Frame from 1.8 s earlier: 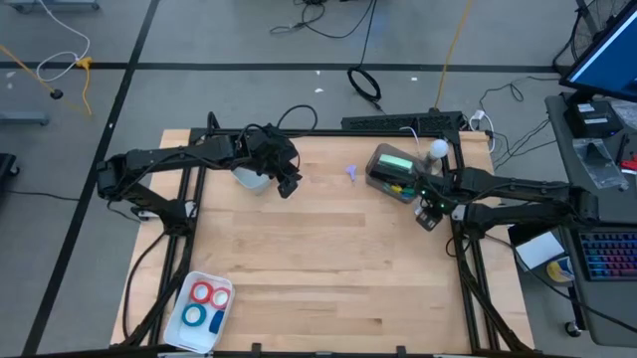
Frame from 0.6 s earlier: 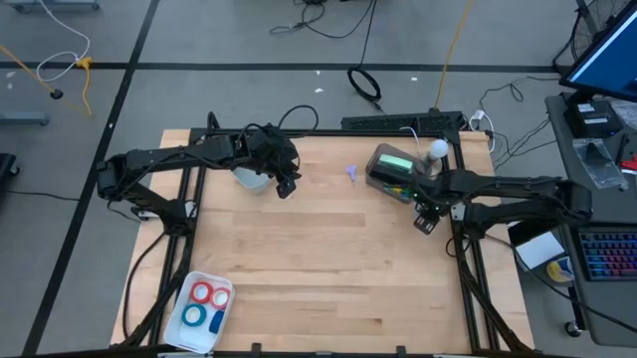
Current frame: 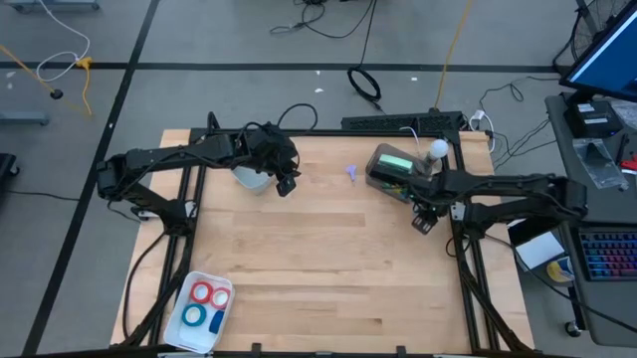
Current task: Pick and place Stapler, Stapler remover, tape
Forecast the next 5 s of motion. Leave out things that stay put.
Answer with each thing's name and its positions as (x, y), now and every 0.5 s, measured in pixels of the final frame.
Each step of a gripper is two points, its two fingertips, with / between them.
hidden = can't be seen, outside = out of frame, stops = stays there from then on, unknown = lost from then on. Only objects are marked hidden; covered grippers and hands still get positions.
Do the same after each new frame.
small pale blue stapler: hidden hidden hidden (415, 203) hidden hidden hidden hidden hidden hidden (354, 188)
robot's left gripper: (298, 166)/(301, 173) (298, 165)/(301, 172) (298, 165)/(301, 172) (298, 165)/(301, 172) (298, 165)/(301, 172) (298, 165)/(301, 172) (298, 165)/(301, 172) (298, 165)/(301, 172) (298, 165)/(301, 172) (302, 172)/(304, 179) (324, 175)/(324, 184)
robot's right gripper: (428, 220)/(433, 214) (424, 217)/(428, 212) (423, 216)/(423, 216) (425, 216)/(425, 216) (420, 213)/(421, 211) (418, 217)/(423, 210) (419, 215)/(423, 208) (424, 216)/(425, 214) (423, 232)/(423, 232) (386, 231)/(386, 231) (351, 200)/(351, 200)

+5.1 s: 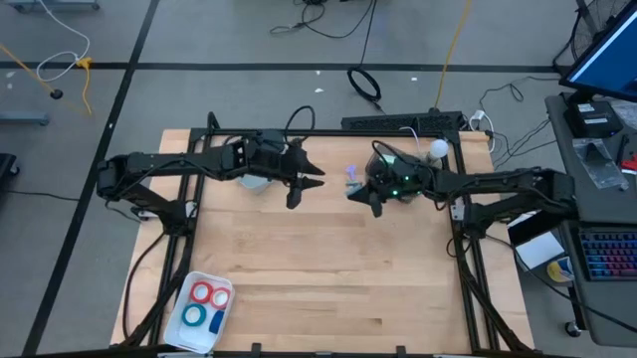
small pale blue stapler: (354, 188) (344, 177) (338, 174) (330, 173) (322, 175) hidden hidden hidden hidden (266, 158) (265, 158)
robot's left gripper: (325, 174)/(325, 183) (330, 178)/(332, 186) (332, 174)/(334, 183) (332, 174)/(333, 180) (329, 177)/(330, 178) (281, 159)/(282, 160) (266, 161)/(266, 162) (266, 160)/(269, 163) (266, 153)/(270, 156) (279, 125)/(282, 128) (283, 130)/(286, 134)
robot's right gripper: (347, 196)/(347, 196) (337, 185)/(337, 185) (329, 181)/(329, 181) (327, 180)/(327, 180) (329, 189)/(330, 186) (344, 204)/(346, 197) (343, 203)/(345, 196) (340, 200)/(343, 194) (342, 192)/(344, 185) (347, 163)/(350, 155) (351, 164)/(349, 155)

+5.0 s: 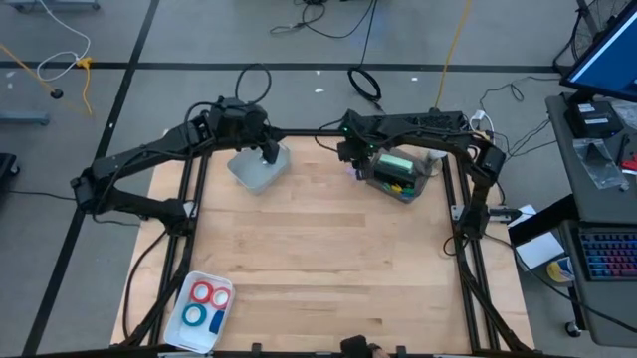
robot's right gripper: (351, 164)/(349, 155) (348, 172)/(345, 164) (349, 172)/(346, 164) (349, 172)/(348, 168) (347, 172)/(347, 172) (344, 172)/(344, 172) (351, 171)/(351, 165) (351, 177)/(351, 170) (353, 178)/(353, 172) (348, 170)/(348, 167) (354, 173)/(355, 168)

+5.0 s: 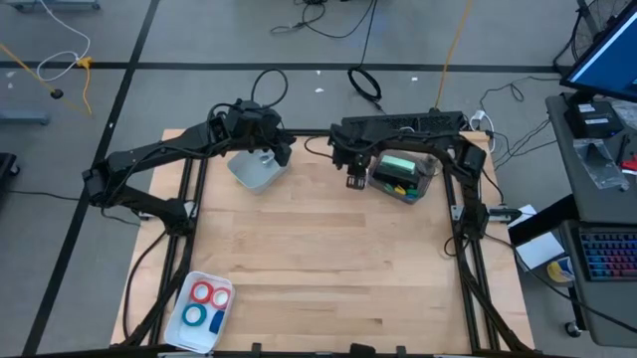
purple staple remover: hidden hidden hidden hidden hidden hidden hidden hidden (314, 114) (314, 119) (314, 128)
robot's left gripper: (294, 134)/(297, 138) (294, 134)/(297, 138) (294, 134)/(297, 138) (294, 134)/(297, 138) (294, 134)/(297, 138) (294, 134)/(297, 138) (294, 135)/(297, 139) (285, 150)/(288, 154) (306, 154)/(308, 158) (312, 149)/(313, 154) (315, 149)/(315, 153)
robot's right gripper: (354, 173)/(355, 168) (354, 181)/(356, 174) (351, 180)/(351, 177) (357, 182)/(358, 174) (357, 186)/(359, 179) (356, 183)/(356, 183) (343, 191)/(343, 191) (328, 173)/(328, 173) (313, 118)/(313, 118) (313, 121)/(313, 121) (314, 131)/(314, 131)

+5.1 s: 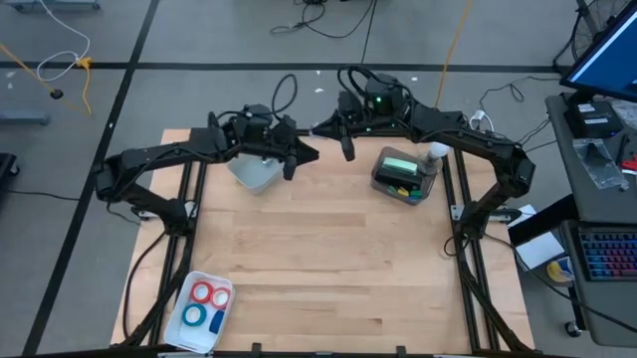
purple staple remover: (314, 129) (320, 137) (321, 142) (320, 143) (320, 143) (321, 144) (322, 146) (324, 145) (325, 145) (325, 150) (323, 156)
robot's left gripper: (318, 151)/(319, 155) (324, 156)/(325, 160) (324, 156)/(325, 160) (320, 158)/(321, 162) (321, 160)/(322, 163) (323, 158)/(325, 161) (325, 164)/(326, 167) (323, 165)/(325, 168) (327, 161)/(330, 171) stops
robot's right gripper: (314, 131)/(314, 131) (320, 140)/(320, 140) (319, 145)/(319, 145) (318, 148)/(318, 148) (318, 145)/(318, 145) (319, 147)/(319, 147) (321, 149)/(321, 149) (322, 149)/(322, 149) (324, 150)/(324, 150) (323, 155)/(323, 155) (322, 158)/(322, 158)

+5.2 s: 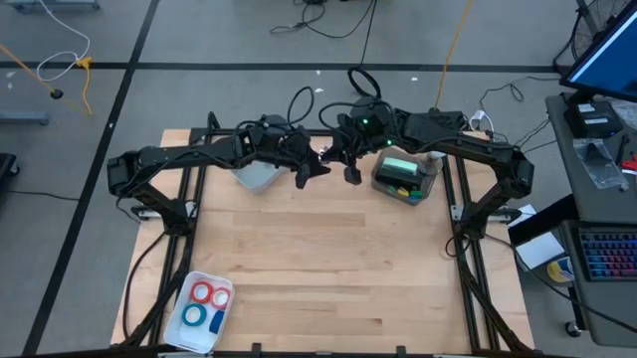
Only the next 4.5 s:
robot's left gripper: (330, 162)/(332, 171) (330, 164)/(331, 166) (328, 167)/(329, 169) (282, 165)/(284, 166) (252, 163)/(254, 163) (257, 170)/(259, 170) (253, 167)/(255, 168) (251, 166)/(258, 170) stops
robot's right gripper: (322, 158)/(322, 158) (322, 160)/(322, 160) (322, 164)/(322, 155) (337, 155)/(339, 141) (342, 155)/(344, 142) stops

